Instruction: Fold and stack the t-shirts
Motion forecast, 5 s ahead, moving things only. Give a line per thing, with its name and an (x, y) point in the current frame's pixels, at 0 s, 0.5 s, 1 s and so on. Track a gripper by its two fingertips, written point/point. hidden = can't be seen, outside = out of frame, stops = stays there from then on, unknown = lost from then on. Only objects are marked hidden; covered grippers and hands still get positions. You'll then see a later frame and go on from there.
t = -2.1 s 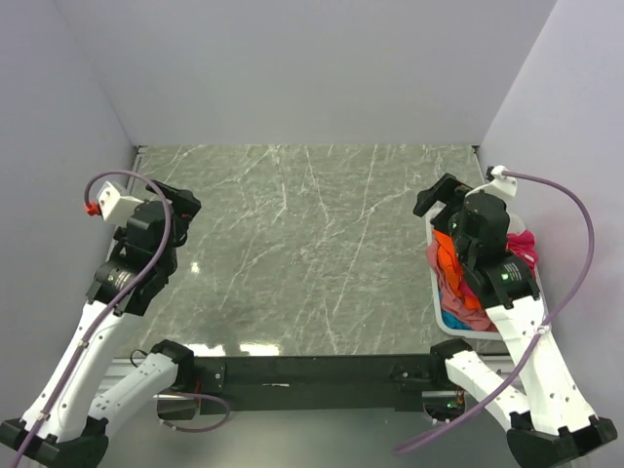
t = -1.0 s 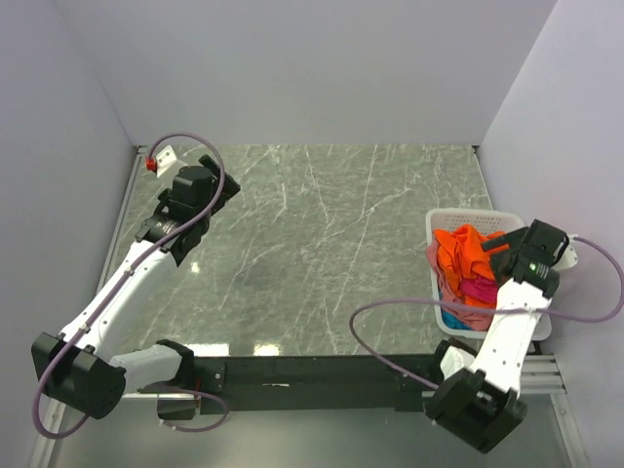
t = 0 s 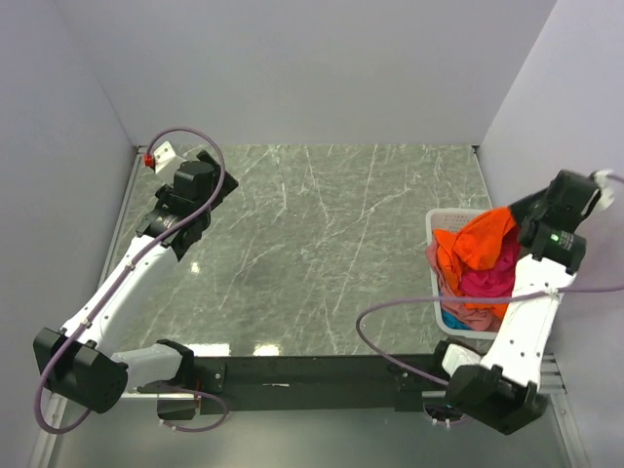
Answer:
magenta t-shirt: (496, 268) (506, 259) (485, 275) (480, 282) (476, 287) (491, 279) (543, 245) (478, 191) (311, 132) (305, 192) (320, 212)
orange t-shirt: (473, 250) (485, 226) (475, 225) (473, 231) (472, 236) (473, 238) (475, 240) (475, 242) stops
robot's left gripper: (199, 198)/(227, 175) (193, 191)/(220, 166) (195, 192)/(222, 168) (199, 191)/(227, 169) (205, 191)/(233, 170) (208, 192)/(236, 171) (207, 192)/(236, 171) (203, 191)/(231, 169) (190, 223)/(216, 197) (194, 236)/(219, 211) (210, 219)/(229, 200)
robot's right gripper: (520, 207)/(520, 207) (598, 120)/(598, 120) (513, 236)/(513, 236) (509, 233)/(527, 266) (486, 278)/(498, 305) (522, 268)/(522, 268) (615, 228)/(615, 228) (513, 78)/(513, 78) (325, 82)/(325, 82) (370, 198)/(392, 210) (337, 190)/(361, 191)

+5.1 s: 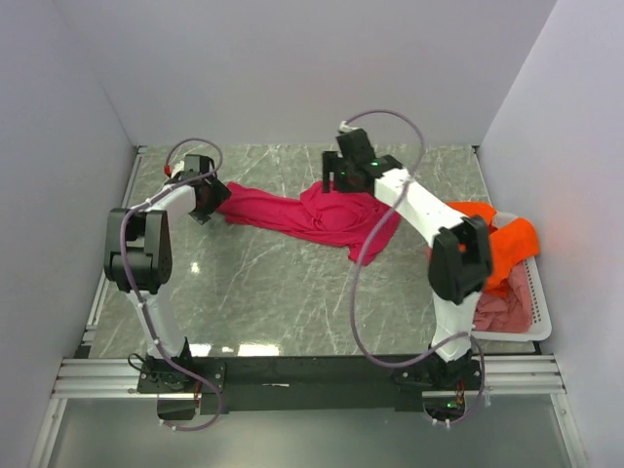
magenta t-shirt: (323, 216) (320, 218) (318, 218) (315, 217) (314, 218) (309, 221) (308, 194) (312, 186) (307, 205) (280, 204) (279, 199)
robot's left gripper: (211, 217)/(227, 199) (225, 201)/(225, 201) (218, 201)/(218, 201) (216, 192)/(216, 192) (216, 206)/(216, 206) (208, 198)/(208, 198) (177, 159)/(177, 159) (93, 139)/(93, 139) (170, 156)/(187, 140) (171, 201)/(193, 178) (148, 243)/(163, 217)
robot's right gripper: (325, 188)/(349, 188) (303, 180)/(325, 179) (316, 189)/(316, 189) (309, 172)/(309, 172) (297, 197)/(308, 197) (318, 193)/(318, 193) (402, 103)/(402, 103) (530, 85)/(530, 85) (412, 114)/(412, 114) (359, 168)/(381, 173) (305, 219)/(328, 218)

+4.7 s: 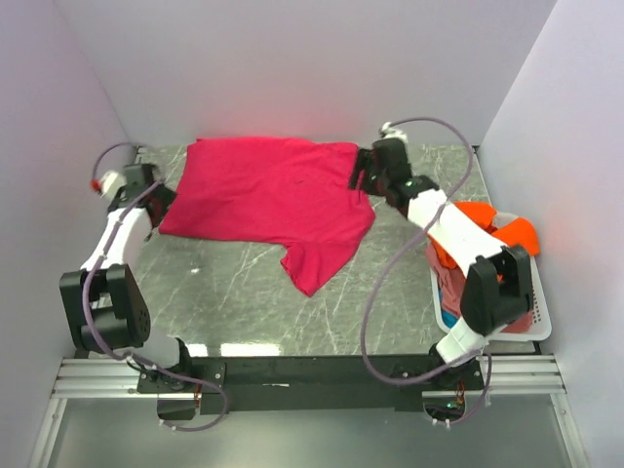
magenta t-shirt: (279, 199) (279, 199) (279, 199) (279, 200) (278, 202) (290, 231) (287, 244) (286, 235) (291, 195) (277, 210) (264, 226)
robot's left gripper: (149, 229)/(167, 201) (153, 236)/(166, 216) (161, 227)/(161, 227) (161, 234)/(161, 234) (159, 238)/(159, 238) (176, 276)/(176, 276) (158, 294)/(158, 294) (159, 274)/(159, 274) (119, 170)/(119, 170) (37, 110)/(37, 110) (113, 103)/(113, 103)
robot's right gripper: (348, 181)/(371, 185) (301, 237)/(323, 234) (305, 251)/(326, 248) (297, 284)/(312, 277) (315, 287)/(315, 287) (360, 326)/(360, 326) (368, 337)/(368, 337) (374, 275)/(374, 275) (417, 143)/(417, 143) (510, 120)/(510, 120) (428, 104)/(428, 104)

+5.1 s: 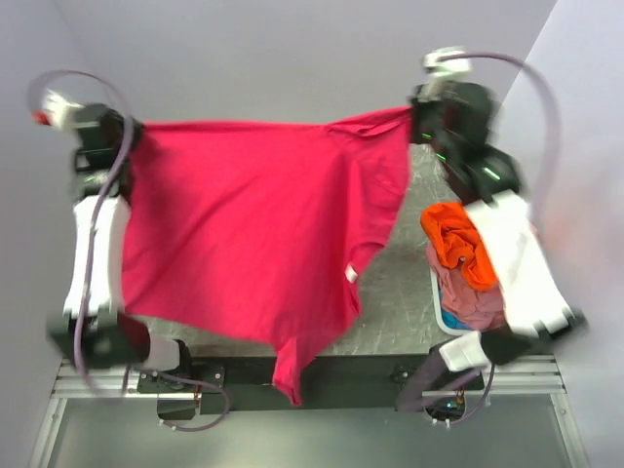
magenta t-shirt: (262, 229) (275, 239) (273, 225) (271, 230) (271, 233) (270, 236) (269, 238) (270, 238) (276, 238) (285, 231) (284, 230)
robot's left gripper: (131, 119)/(131, 119) (181, 164)/(181, 164) (179, 150)/(179, 150) (178, 157)/(178, 157) (169, 166)/(169, 166) (163, 182)/(165, 180) (155, 175)/(175, 154) (181, 188)/(201, 169) (182, 196)/(201, 176) (187, 192)/(206, 172) (176, 194)/(197, 172)
robot's right gripper: (412, 111)/(412, 111) (356, 161)/(356, 161) (352, 160)/(352, 160) (346, 181)/(346, 181) (345, 200)/(345, 200) (329, 235)/(338, 236) (319, 197)/(344, 203) (320, 208)/(344, 214) (340, 200)/(362, 208) (352, 179)/(373, 187) (356, 163)/(381, 167)

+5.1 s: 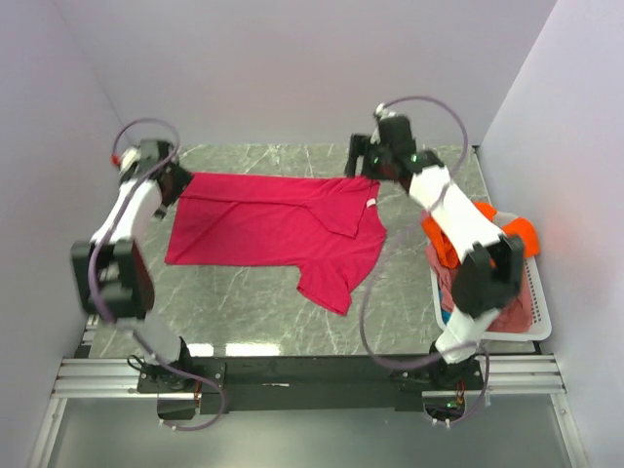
magenta t-shirt: (284, 230) (284, 230) (284, 230) (284, 230) (284, 238) (283, 244) (283, 238) (284, 231) (284, 226) stops
robot's left gripper: (165, 212)/(185, 186) (159, 281)/(171, 254) (163, 263)/(168, 252) (165, 256)/(165, 256) (163, 260)/(163, 260) (155, 267)/(155, 267) (167, 237)/(167, 237) (160, 231)/(160, 231) (165, 217)/(166, 215) (161, 215)/(173, 189) (188, 198)/(205, 175)
robot's right gripper: (347, 172)/(374, 174) (328, 240)/(354, 240) (324, 273)/(348, 268) (320, 309)/(340, 299) (337, 313)/(337, 313) (345, 327)/(345, 327) (357, 263)/(357, 263) (372, 229)/(372, 229) (365, 210)/(365, 210) (354, 194)/(380, 190) (326, 238)/(352, 240)

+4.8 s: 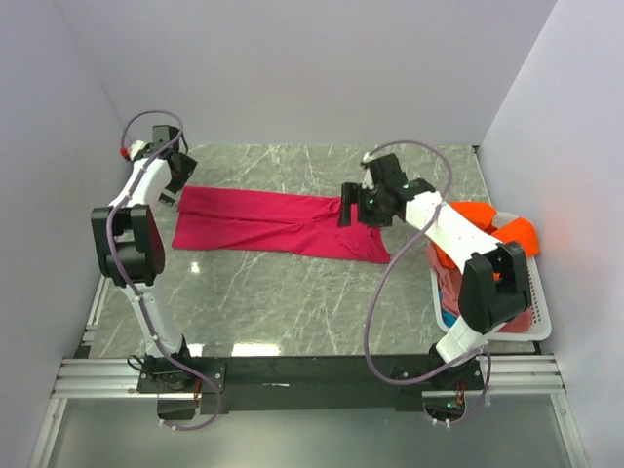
magenta t-shirt: (282, 224) (282, 224) (277, 245) (277, 246) (277, 247) (277, 247) (277, 247) (277, 247) (280, 248) (307, 255) (311, 255)
robot's left gripper: (173, 201)/(189, 175) (191, 218)/(210, 197) (234, 308)/(262, 291) (232, 289)/(263, 272) (195, 283)/(215, 256) (196, 280)/(215, 252) (199, 283)/(220, 256) (194, 286)/(215, 260) (192, 284)/(213, 257) (227, 298)/(256, 280) (251, 343)/(276, 334)
robot's right gripper: (338, 225)/(365, 226) (332, 242)/(358, 246) (314, 183)/(337, 182) (296, 164)/(320, 159) (252, 268)/(279, 257) (269, 282)/(295, 273) (301, 269)/(327, 265) (249, 298)/(273, 283) (254, 311)/(277, 297) (306, 307)/(332, 299) (318, 322)/(344, 313)

